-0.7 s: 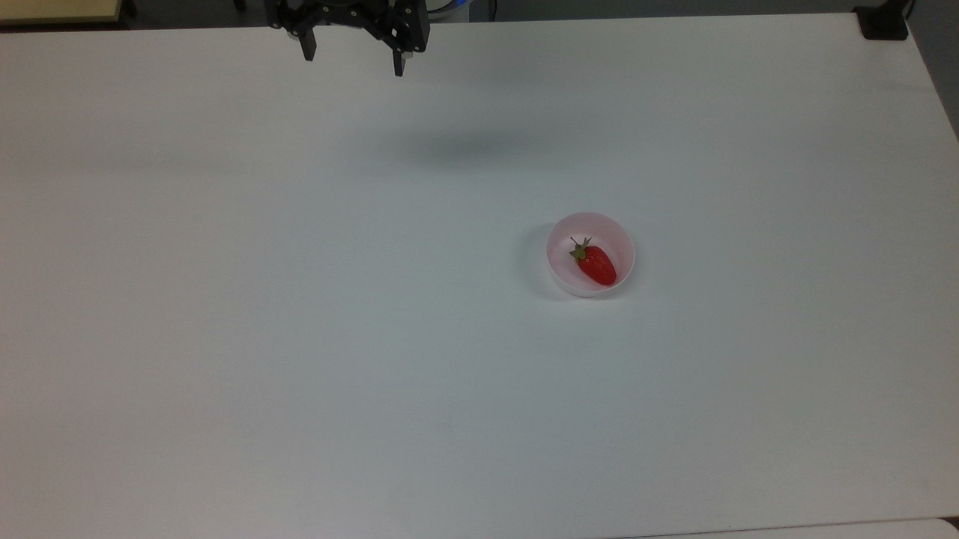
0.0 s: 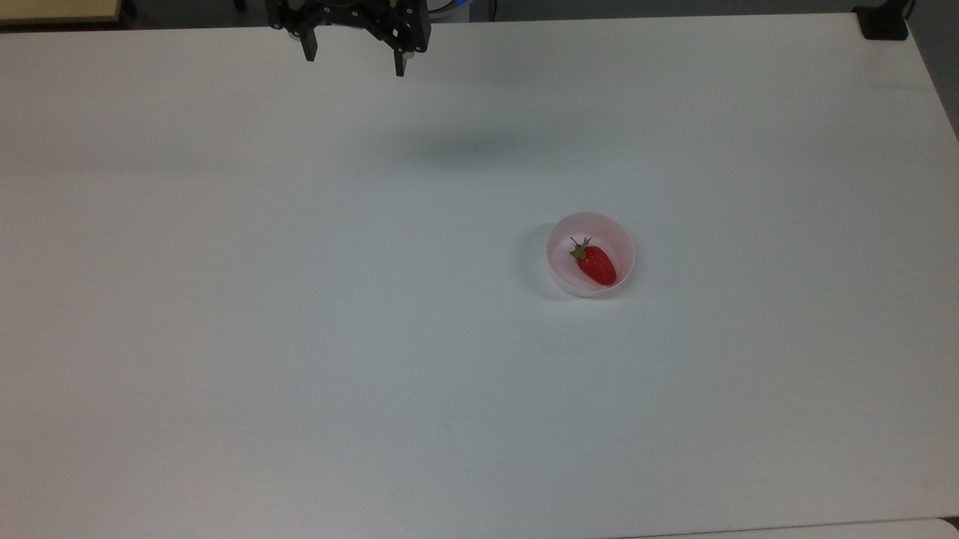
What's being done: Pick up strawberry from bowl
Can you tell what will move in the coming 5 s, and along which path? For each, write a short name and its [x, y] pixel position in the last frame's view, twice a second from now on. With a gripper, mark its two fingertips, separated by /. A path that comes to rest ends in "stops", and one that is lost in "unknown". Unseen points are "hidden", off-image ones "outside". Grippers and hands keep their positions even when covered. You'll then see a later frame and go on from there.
red strawberry: [593, 262] [593, 262] [593, 262] [593, 262] [593, 262] [594, 263] [588, 259] [570, 246] [530, 238] [439, 258] [411, 262]
gripper: [317, 61]/[396, 73] [392, 113]/[470, 119] [499, 179]/[572, 182] [561, 232]/[621, 232] [567, 259]/[620, 258] [575, 262]/[624, 260] [572, 261]/[602, 259] [573, 229]/[606, 227] [511, 235]/[544, 232] [411, 257]/[444, 257] [389, 259]/[434, 261]

